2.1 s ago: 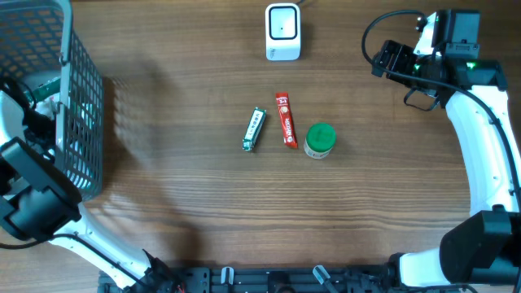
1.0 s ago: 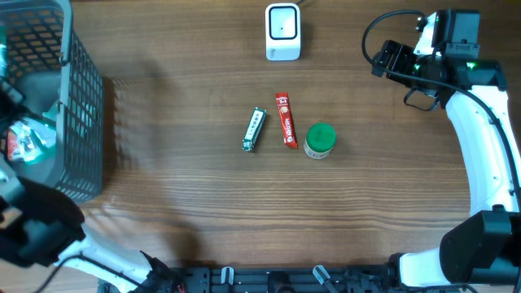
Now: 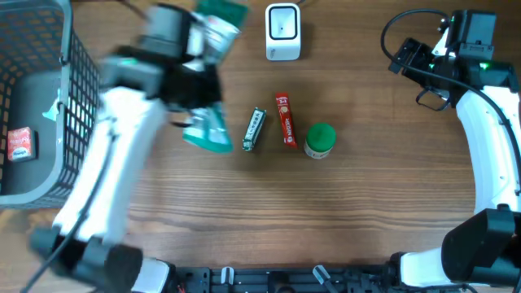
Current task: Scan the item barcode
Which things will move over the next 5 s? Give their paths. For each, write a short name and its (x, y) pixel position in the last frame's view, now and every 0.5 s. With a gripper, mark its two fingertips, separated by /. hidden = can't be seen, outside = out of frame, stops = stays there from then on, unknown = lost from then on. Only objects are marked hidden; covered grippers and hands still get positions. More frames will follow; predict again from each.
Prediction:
large green 3M pouch: (212, 75) (266, 130) (268, 133) (268, 133) (268, 133) (268, 133) (268, 133) (268, 133) (268, 133) (271, 134) (273, 135)
small teal packet: (67, 114) (67, 114) (67, 114) (67, 114) (67, 114) (67, 114) (67, 114) (16, 104) (149, 75) (272, 139) (272, 138)
robot's left gripper: (213, 94)/(213, 94) (252, 142)/(283, 143) (169, 50)/(217, 38) outside/(10, 62) (19, 122)/(43, 84) (53, 124)/(76, 93) (68, 126)/(78, 113) outside (138, 77)/(156, 67) (261, 126)/(278, 126) (250, 123)/(289, 124)

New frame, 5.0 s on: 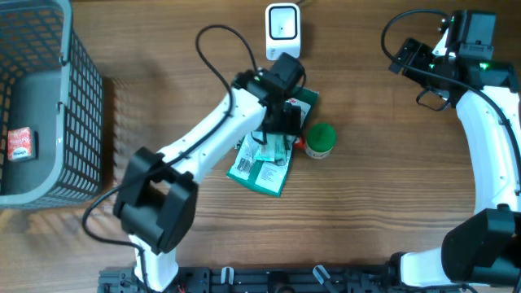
small red tissue pack: (20, 144) (20, 144) (20, 144) (23, 143) (29, 139) (35, 136) (35, 135) hidden hidden (28, 49) (189, 83)
robot's left gripper: (250, 123)/(289, 124) (82, 42)/(133, 19) outside outside/(37, 125) (23, 146)/(58, 125) (29, 126)/(61, 104) (32, 137)/(66, 121) (38, 140)/(56, 131) (45, 131)/(45, 130) (24, 74)/(24, 73) (215, 94)/(215, 94)

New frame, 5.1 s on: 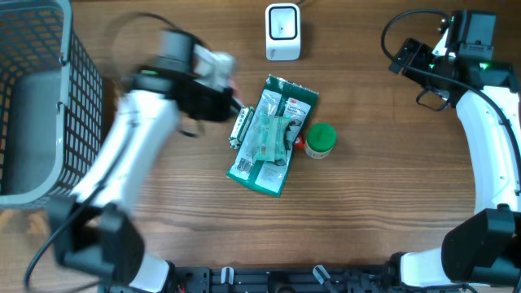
small red tissue pack: (230, 91) hidden hidden hidden hidden (279, 98) (282, 93) (281, 89) (278, 85) (259, 168) (243, 244)
robot's left gripper: (242, 115)/(242, 115) (260, 145)/(295, 155) (244, 138)/(281, 147) (257, 141)/(292, 163) (270, 144)/(298, 157) (282, 115)/(287, 118) (286, 107)/(283, 111) (287, 103)/(283, 108) (281, 101)/(281, 105) (279, 103)/(276, 104) (214, 121)/(247, 114)
robot's right gripper: (396, 58)/(432, 78) (396, 58)/(432, 78) (396, 58)/(432, 78) (396, 58)/(432, 78) (400, 45)/(432, 70) (346, 51)/(368, 70) (305, 68)/(321, 82) (273, 80)/(292, 91) (263, 98)/(285, 108) (297, 80)/(313, 94) (326, 77)/(348, 95)

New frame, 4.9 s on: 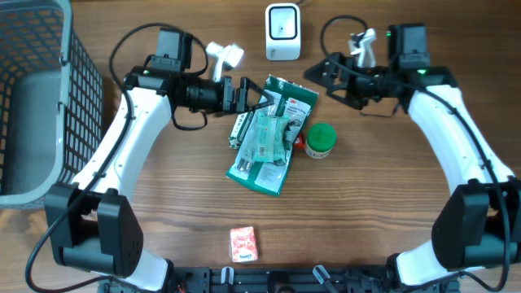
small red tissue pack: (243, 244) (243, 244) (243, 244) (243, 245) (243, 246) (242, 246) (239, 247) hidden hidden hidden (246, 148)
robot's left gripper: (246, 106)/(269, 102) (214, 148)/(217, 147) (215, 217)/(244, 213) (223, 253)/(255, 247) (232, 250)/(256, 245) (231, 230)/(252, 226) (215, 231)/(246, 225) (231, 259)/(261, 255) (232, 251)/(242, 250) (244, 157)/(272, 154) (242, 117)/(284, 118)
robot's right gripper: (309, 75)/(329, 91) (357, 87)/(386, 106) (364, 88)/(396, 107) stops

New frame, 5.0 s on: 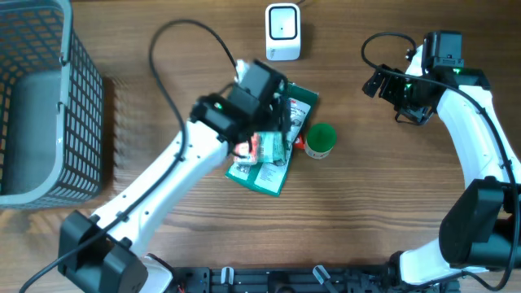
robot's left gripper: (240, 111)/(282, 112) (177, 96)/(217, 84) (177, 97)/(218, 86) (177, 97)/(218, 86) (177, 98)/(218, 86) (177, 98)/(218, 86) (177, 98)/(218, 86) (177, 98)/(218, 86) (173, 95)/(215, 84) (78, 127)/(132, 109) (50, 231)/(96, 208)
robot's right gripper: (364, 88)/(396, 107) (364, 88)/(396, 107) (365, 81)/(398, 99) (432, 98)/(483, 106) (449, 156)/(513, 146) (385, 142)/(432, 136) (375, 147)/(417, 147) stops

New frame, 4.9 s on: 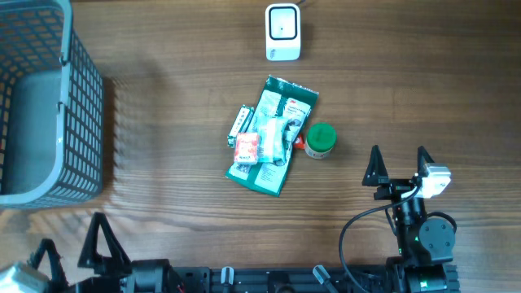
robot's left gripper: (50, 229)/(99, 205) (53, 172)/(101, 163) (102, 145)/(143, 141) (127, 160)/(162, 149) (88, 149)/(134, 147) (40, 129)/(105, 128) (125, 88)/(170, 88) (165, 116)/(197, 109) (185, 124)/(209, 119) (184, 132)/(186, 131) (111, 146)/(113, 144)
robot's right gripper: (375, 147)/(417, 147) (375, 147)/(417, 147) (375, 147)/(417, 147) (375, 147)/(417, 147) (375, 147)/(417, 147) (375, 147)/(417, 147) (375, 147)/(417, 147) (375, 147)/(417, 147) (373, 146)/(415, 140) (387, 109)/(439, 105) (347, 97)/(384, 94)

